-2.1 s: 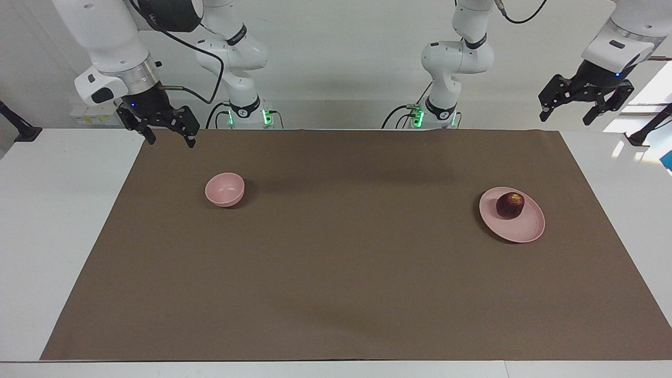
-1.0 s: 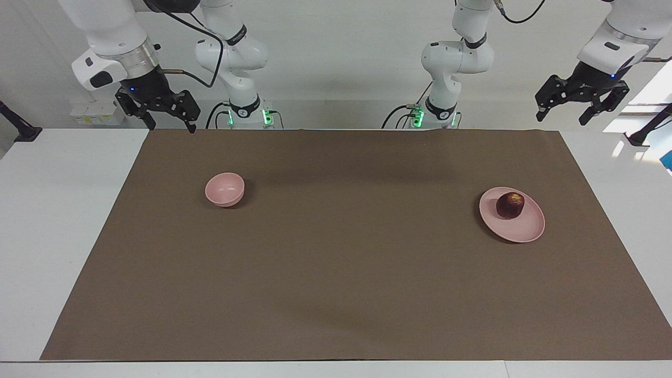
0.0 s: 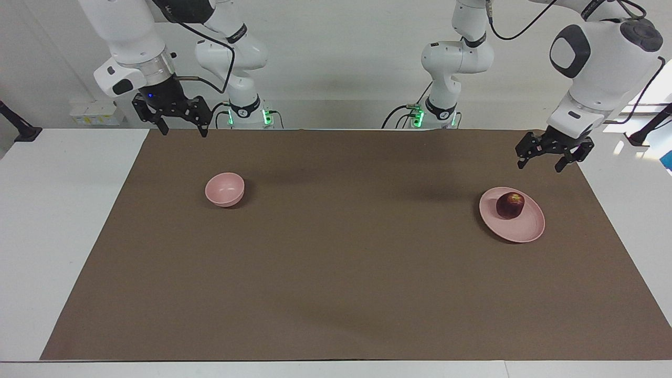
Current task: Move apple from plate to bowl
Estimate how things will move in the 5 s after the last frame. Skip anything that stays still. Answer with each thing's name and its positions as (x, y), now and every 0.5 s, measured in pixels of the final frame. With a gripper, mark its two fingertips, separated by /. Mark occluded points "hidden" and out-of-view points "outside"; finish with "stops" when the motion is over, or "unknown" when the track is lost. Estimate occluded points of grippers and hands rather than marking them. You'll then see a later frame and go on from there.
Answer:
dark red apple: (510, 205) (510, 205) (510, 205) (510, 205) (509, 204) (499, 200) (441, 192) (404, 187) (374, 182) (359, 177) (358, 174)
robot's left gripper: (523, 165)/(558, 168) (518, 183)/(551, 185) (508, 202)/(538, 203) (502, 210)/(530, 211) (504, 212)/(523, 213) (496, 202)/(514, 204) (442, 194)/(457, 200) (401, 188)/(415, 196) (368, 179)/(383, 189) (353, 174)/(368, 185) (349, 172)/(364, 183)
robot's right gripper: (167, 130)/(203, 132) (186, 143)/(221, 145) (202, 150)/(235, 154) (226, 150)/(257, 155) (253, 145)/(281, 153) (280, 148)/(300, 162) (306, 153)/(322, 169) (328, 160)/(342, 178) (336, 169)/(346, 187) (338, 174)/(348, 193) (345, 171)/(356, 188)

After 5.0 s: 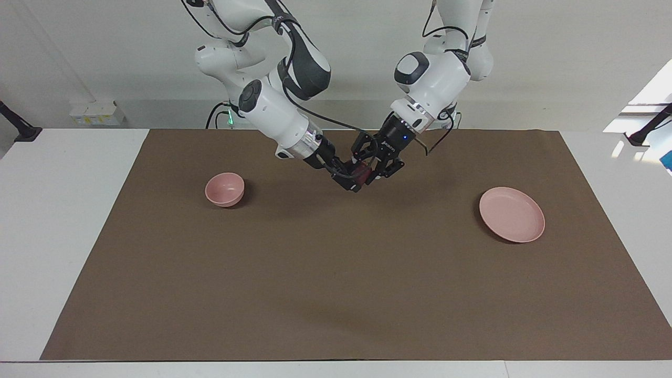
dark red apple: (358, 173) (358, 173) (354, 173) (342, 172) (316, 171) (263, 175) (235, 180) (224, 188) stops
robot's left gripper: (349, 172)/(364, 183) (348, 173)/(363, 183) (348, 171)/(369, 185) (362, 170)/(385, 186) (425, 169)/(456, 182) (496, 146)/(534, 153) (548, 123)/(587, 126) (538, 130)/(577, 133) (537, 131)/(575, 134) (542, 130)/(580, 133) (543, 130)/(581, 133)
robot's right gripper: (345, 171)/(357, 188) (347, 174)/(356, 188) (346, 173)/(355, 186) (325, 170)/(338, 181) (279, 172)/(299, 177) (231, 180)/(254, 181) (210, 184)/(231, 184) (216, 191)/(236, 191) (199, 184)/(229, 185) (174, 174)/(208, 176) (162, 148)/(199, 151)

